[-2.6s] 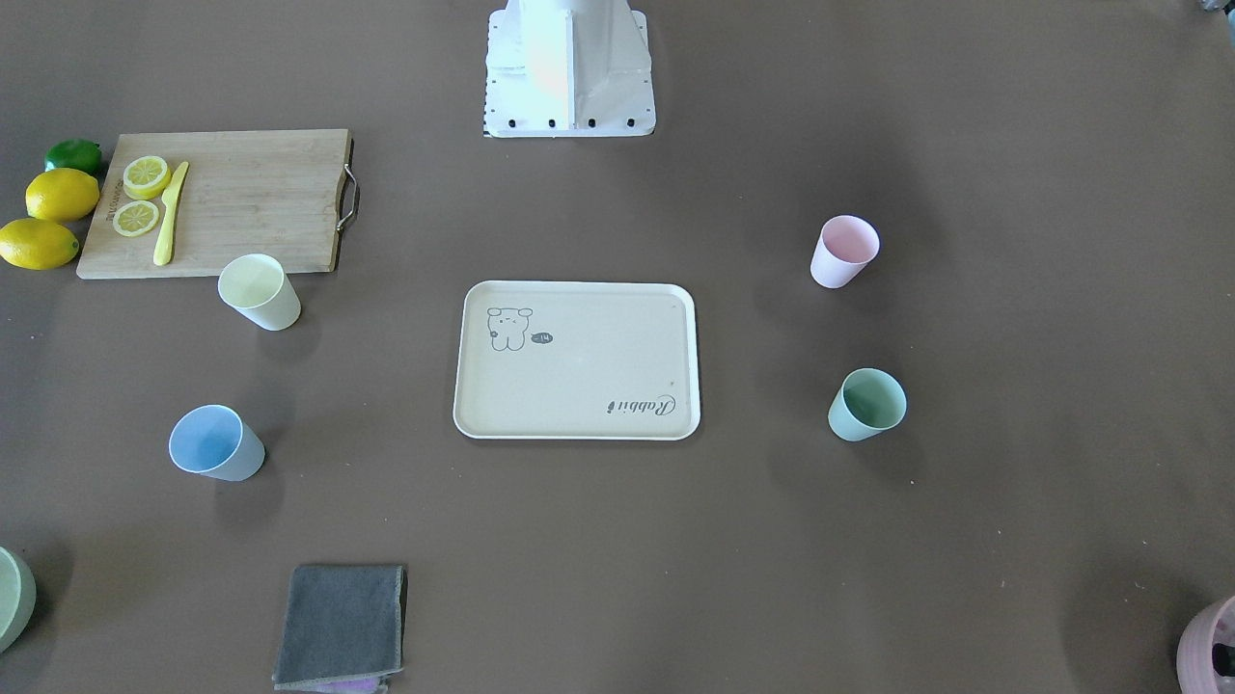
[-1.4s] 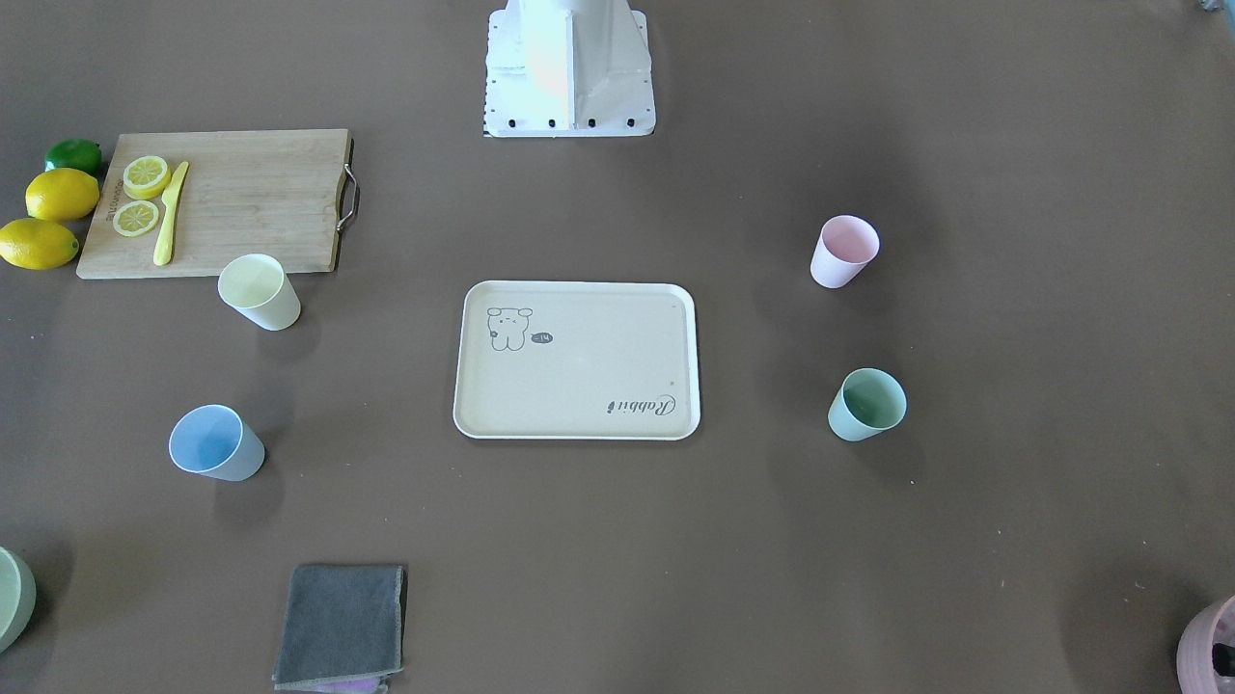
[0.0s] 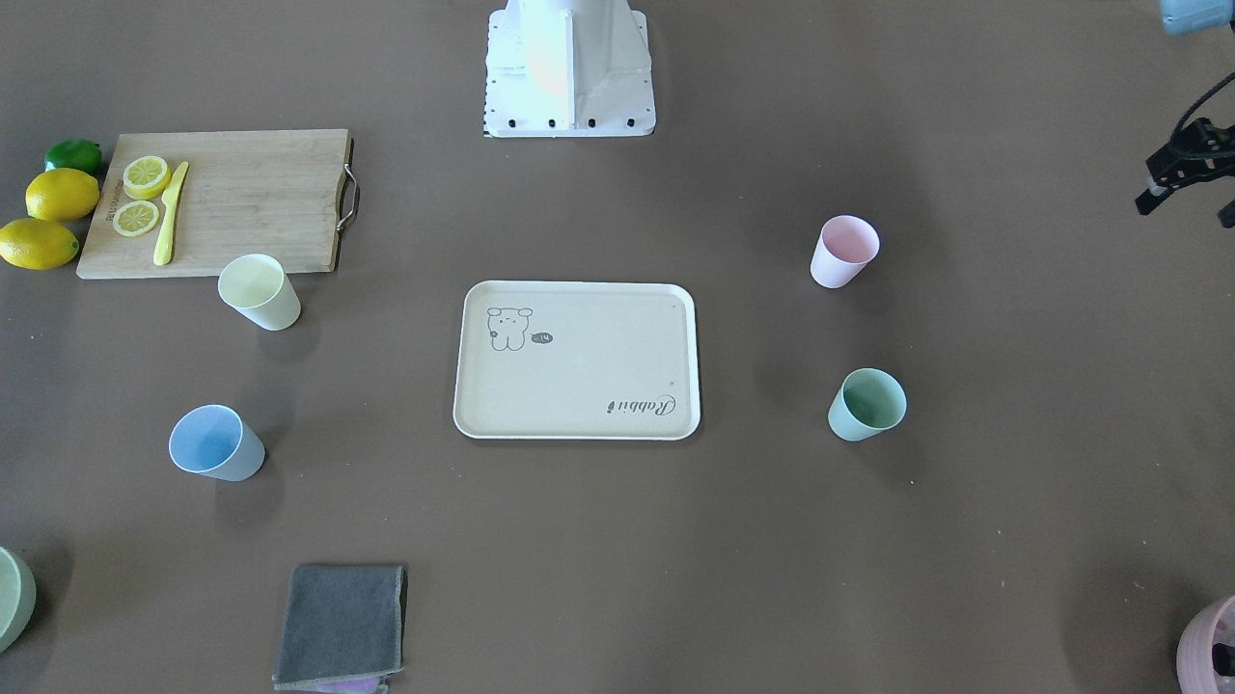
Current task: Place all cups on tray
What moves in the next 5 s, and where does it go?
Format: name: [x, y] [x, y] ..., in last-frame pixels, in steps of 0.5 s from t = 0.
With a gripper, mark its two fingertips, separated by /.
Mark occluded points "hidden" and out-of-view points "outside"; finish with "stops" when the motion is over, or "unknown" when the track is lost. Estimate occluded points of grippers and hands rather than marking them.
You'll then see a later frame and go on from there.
pale yellow cup: [259, 291] [259, 291] [259, 291] [259, 291] [259, 291] [271, 292] [301, 294] [331, 297] [398, 295] [470, 292] [502, 293]
pink cup: [843, 251] [843, 251] [843, 251] [843, 251] [843, 251] [843, 251] [843, 251] [843, 251] [775, 266] [696, 285] [660, 298]
robot's left gripper: [1224, 224]/[1147, 211] [1061, 240]/[992, 233] [928, 247]/[865, 245] [915, 249]/[854, 247] [915, 248]/[853, 247] [913, 249]/[851, 249] [905, 251]/[847, 251] [892, 251]/[849, 251] [799, 251]/[797, 251] [707, 274]/[705, 274] [677, 309]/[675, 310]
robot's right gripper: outside outside [36, 268]/outside [137, 269]/[68, 291] [223, 283]/[161, 297] [245, 299]/[203, 308] [242, 302]/[239, 303] [293, 305]/[291, 305] [417, 284]/[415, 285] [470, 282]/[468, 282] [488, 296]/[465, 297]

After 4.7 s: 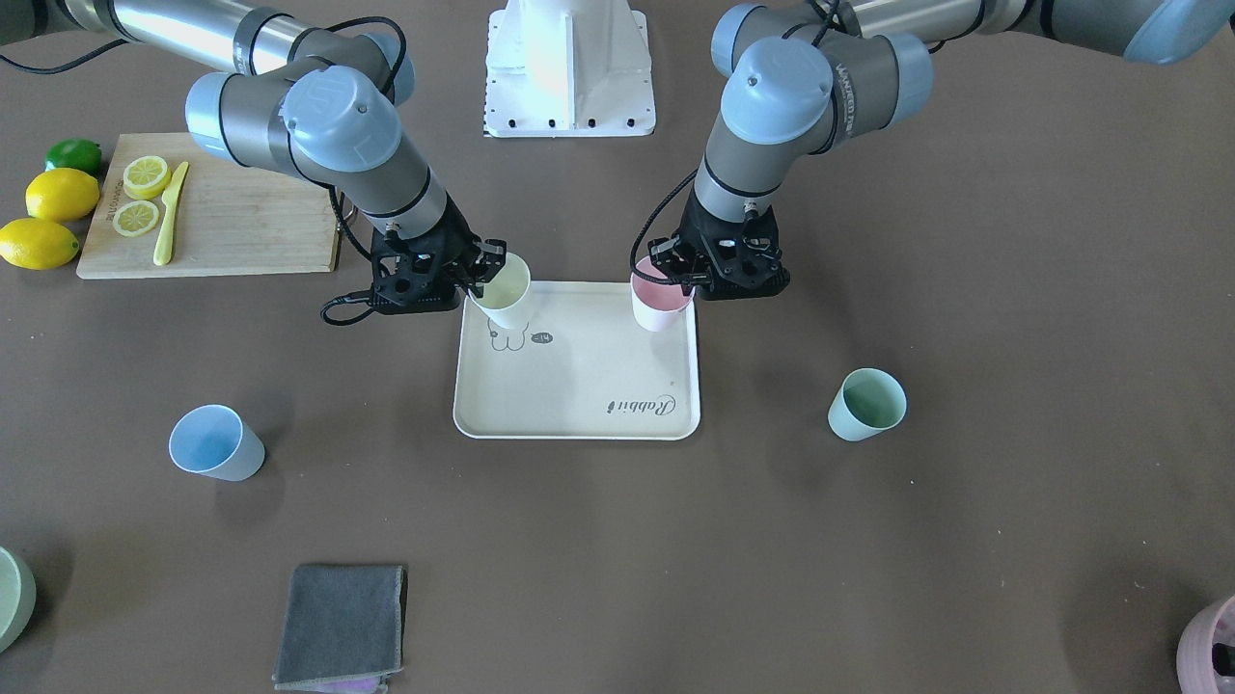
pink cup: [662, 293] [658, 302] [654, 311] stops
blue cup: [216, 443] [216, 443] [216, 443] [216, 443] [217, 443] [244, 439] [368, 410] [450, 382] [511, 362] stops
green cup: [866, 405] [866, 405] [866, 405] [866, 405] [866, 405] [866, 405] [866, 404] [866, 404] [849, 400] [787, 391] [731, 388]
robot's left gripper: [689, 290]/[687, 290] [673, 313]/[670, 313] [709, 312]/[665, 314] [825, 329]/[749, 328] [887, 349]/[808, 347] [912, 371]/[833, 368] [955, 393]/[880, 388] [950, 402]/[890, 398] [898, 402]/[889, 402] [833, 386]/[831, 386] [733, 375]/[731, 375]
robot's right gripper: [478, 291]/[475, 292] [491, 296]/[447, 298] [337, 332]/[264, 338] [195, 403]/[119, 408] [205, 428]/[142, 429] [230, 430]/[210, 431] [378, 399]/[377, 399] [465, 364]/[463, 364] [476, 359]/[469, 359] [431, 356]/[365, 354] [341, 364]/[265, 365]

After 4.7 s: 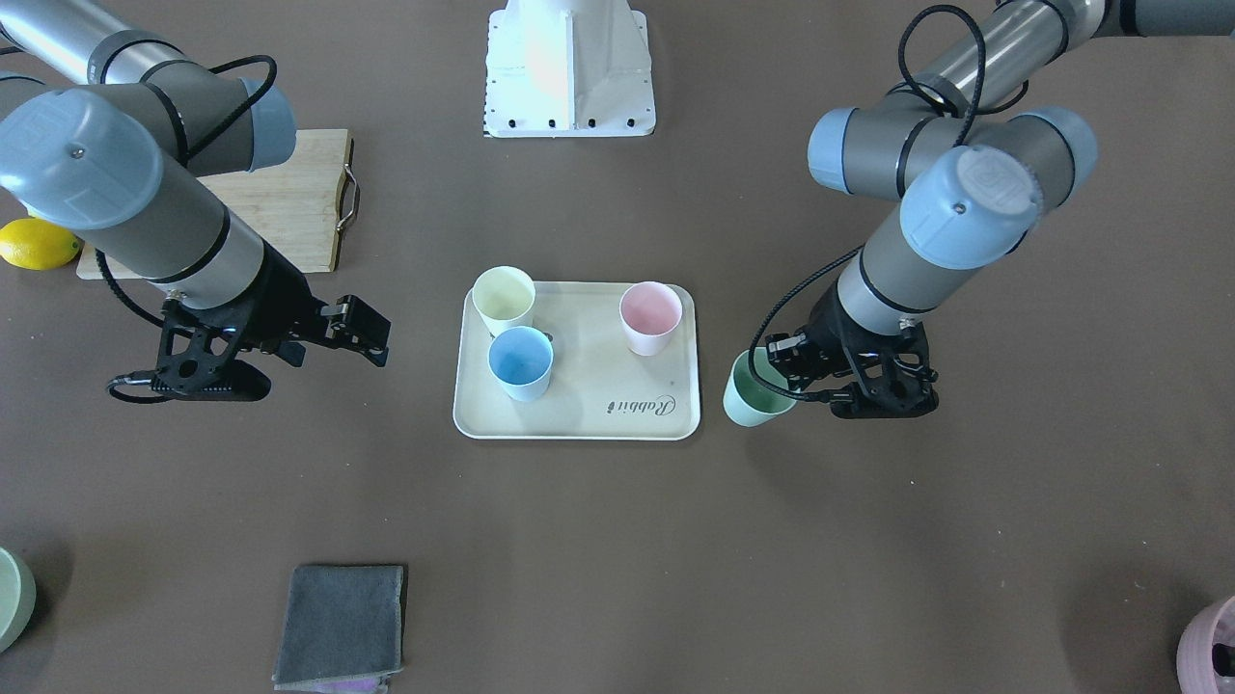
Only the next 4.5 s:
green cup: [760, 387] [710, 389] [659, 391] [645, 390] stops
robot's left gripper: [796, 383]/[794, 383] [695, 379]/[693, 379] [670, 383]/[663, 383] [750, 368]/[683, 369] [992, 346]/[911, 334] [1208, 317]/[1118, 301] outside/[1167, 257] stops
robot's right gripper: [383, 359]/[307, 359] [322, 363]/[245, 365] [312, 362]/[235, 364] [280, 365]/[202, 367] [121, 351]/[36, 364] outside outside outside stops

